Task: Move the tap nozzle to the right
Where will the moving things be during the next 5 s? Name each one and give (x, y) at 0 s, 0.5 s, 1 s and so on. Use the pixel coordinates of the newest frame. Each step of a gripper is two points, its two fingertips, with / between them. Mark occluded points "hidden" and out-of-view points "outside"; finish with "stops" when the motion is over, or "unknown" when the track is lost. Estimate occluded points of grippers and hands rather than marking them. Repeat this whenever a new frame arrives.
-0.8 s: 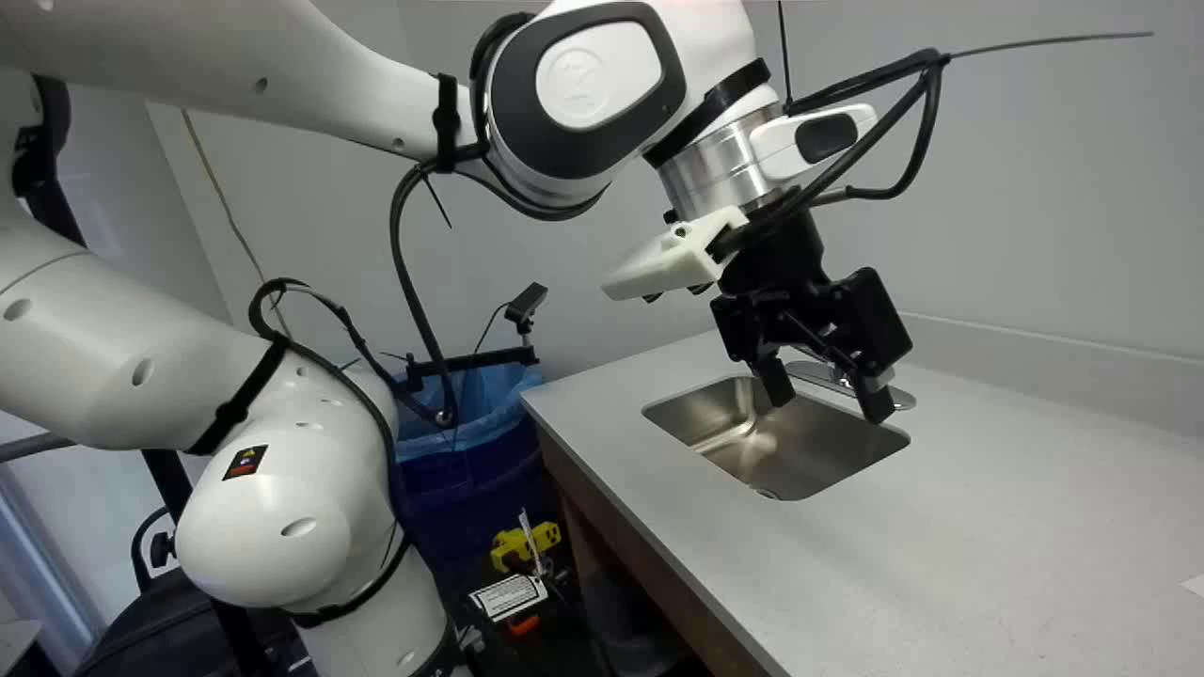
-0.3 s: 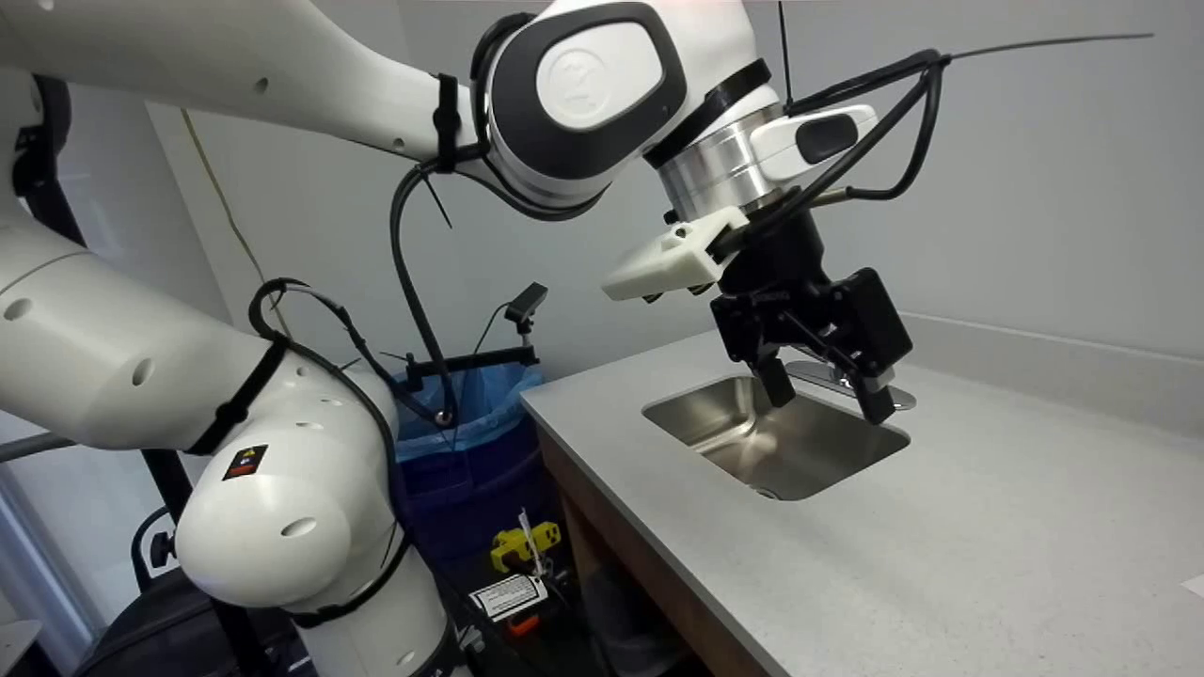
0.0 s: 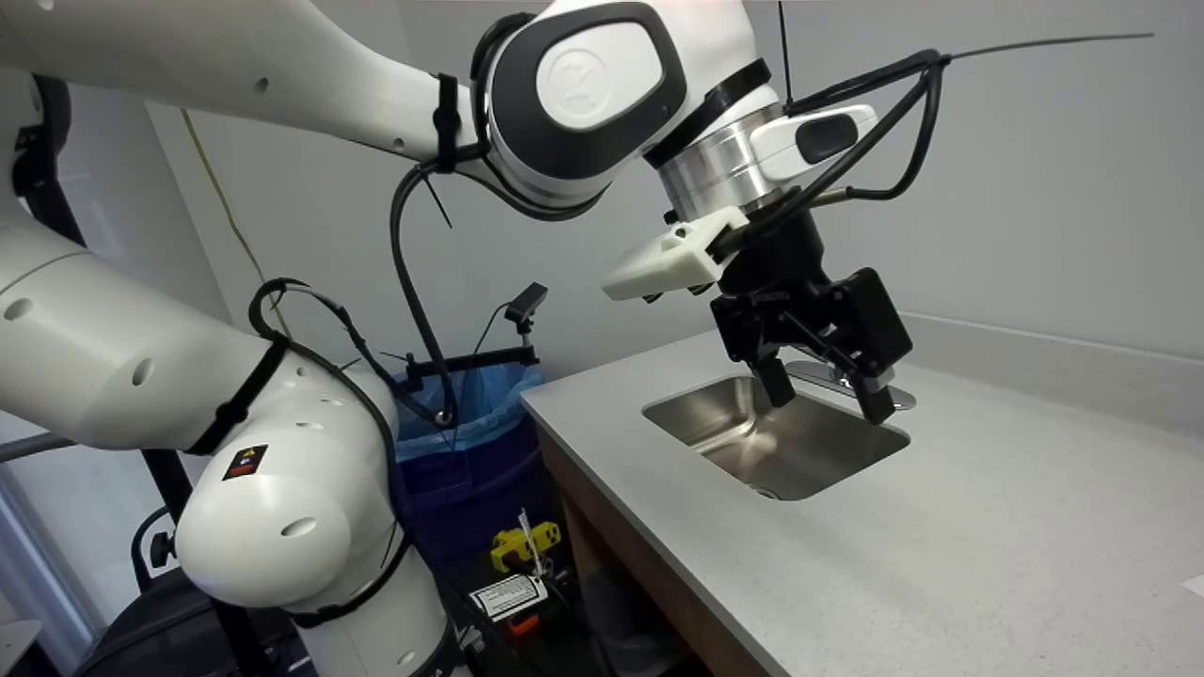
gripper: (880, 416)/(790, 403) (850, 401)/(770, 391) (823, 342)/(759, 334) (794, 296)/(739, 289) (794, 298)/(739, 290) (780, 311)/(732, 302) (770, 322)/(734, 309) (779, 323)/(751, 304) (766, 320)/(747, 298) (757, 335)/(740, 315) (760, 353)/(743, 334)

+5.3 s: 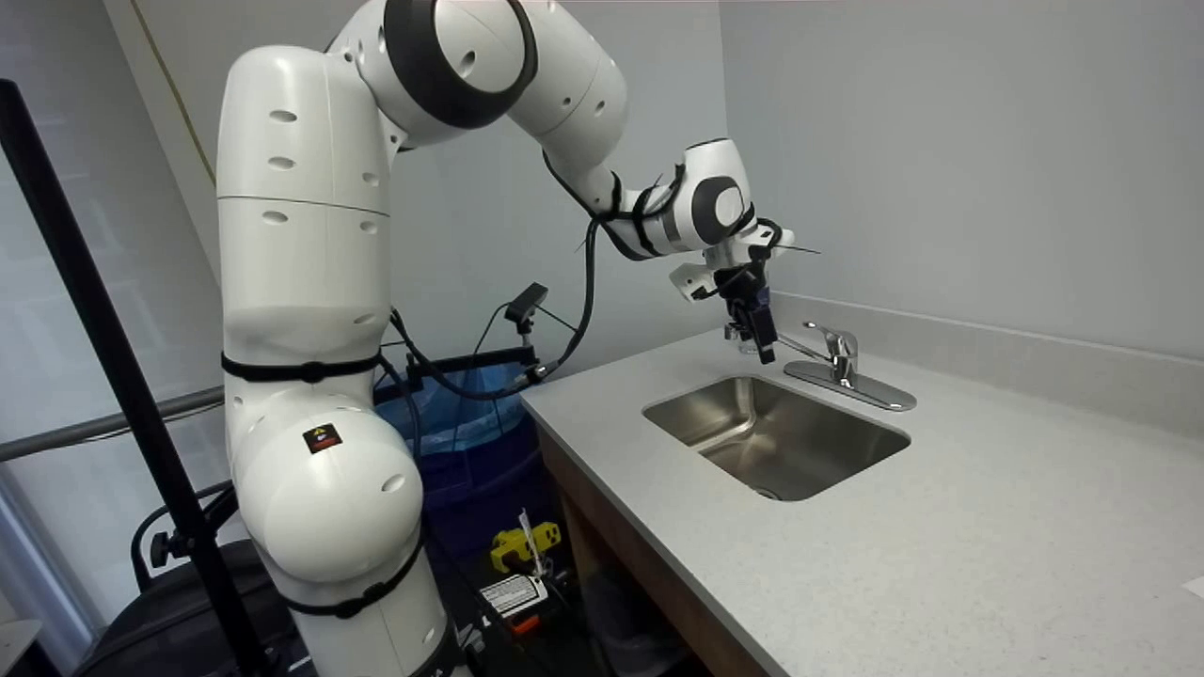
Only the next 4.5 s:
chrome tap nozzle: (783, 342) (814, 349) (856, 355) stops
gripper: (767, 360)/(749, 341) (822, 386)/(800, 368) (902, 423)/(875, 403) (925, 393)/(896, 374) (882, 309)/(853, 295) (791, 268)/(765, 254) (719, 274)/(691, 265) (689, 292)/(663, 281) (708, 290)/(681, 274) (713, 292)/(685, 274)

